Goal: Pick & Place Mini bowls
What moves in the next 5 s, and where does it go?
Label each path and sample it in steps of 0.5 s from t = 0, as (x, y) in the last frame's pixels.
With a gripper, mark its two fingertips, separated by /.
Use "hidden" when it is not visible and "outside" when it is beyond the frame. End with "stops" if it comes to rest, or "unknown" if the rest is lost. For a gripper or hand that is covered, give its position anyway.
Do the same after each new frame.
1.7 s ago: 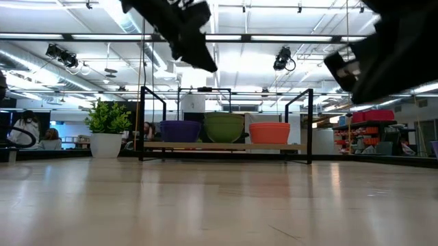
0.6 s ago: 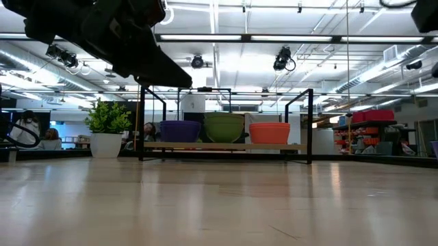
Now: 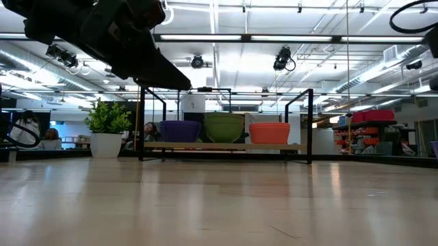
purple mini bowl: (437, 149) (395, 138) (353, 127) (310, 120) (259, 127) (249, 130) (249, 133) (236, 133) (223, 133) (209, 133) (196, 94)
robot's left gripper: (190, 86)/(189, 83) (190, 87)/(189, 84) (191, 86)/(189, 82) (203, 37)/(199, 31) (228, 79)/(214, 75) (226, 104)/(216, 105) (221, 110)/(217, 110) (222, 123)/(213, 125) (211, 124)/(209, 124) (198, 128)/(197, 128) (193, 66)/(193, 66)
robot's right gripper: outside outside outside (348, 110)/(346, 110) (291, 120)/(290, 120) (287, 127)/(286, 127) (286, 127)/(285, 127) (282, 124)/(281, 123) (278, 119)/(275, 118) (286, 11)/(269, 17) (371, 11)/(352, 20)

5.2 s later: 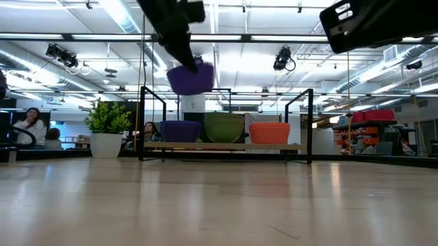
purple mini bowl: (191, 79) (182, 100) (181, 118) (180, 119) (181, 124) (180, 127) stops
robot's left gripper: (196, 70)/(196, 70) (190, 93)/(190, 93) (190, 112)/(190, 112) (190, 112)/(190, 112) (187, 113)/(191, 113) (199, 85)/(202, 82) (164, 38)/(162, 34) (105, 13)/(104, 12) (88, 19)/(88, 19) (91, 27)/(91, 27) (101, 42)/(101, 42)
robot's right gripper: (363, 37)/(351, 41) (352, 40)/(345, 42) (352, 39)/(345, 42) (352, 39)/(345, 42) (352, 39)/(345, 42) (353, 44)/(346, 46) (348, 63)/(342, 66) (310, 67)/(306, 69) (310, 67)/(306, 70) (305, 68)/(302, 70) (308, 75)/(305, 77)

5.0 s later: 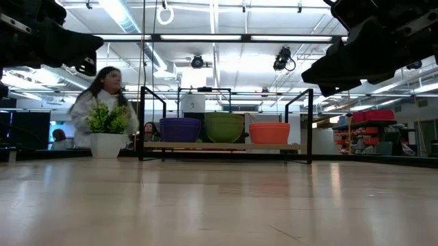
robot's left gripper: (101, 42)/(101, 42) (101, 52)/(99, 51) stops
robot's right gripper: (308, 75)/(305, 77) (307, 73)/(304, 76) (312, 57)/(312, 58) (324, 53)/(324, 53) (338, 43)/(338, 43) (342, 36)/(342, 36) (344, 77)/(344, 77) (346, 63)/(346, 63) (347, 66)/(347, 67) (351, 56)/(351, 57) (353, 55)/(352, 56)

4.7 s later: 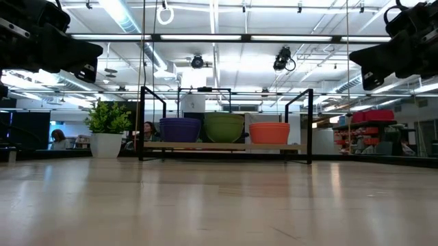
robot's right gripper: (351, 56)/(351, 57) (358, 51)/(357, 52) stops

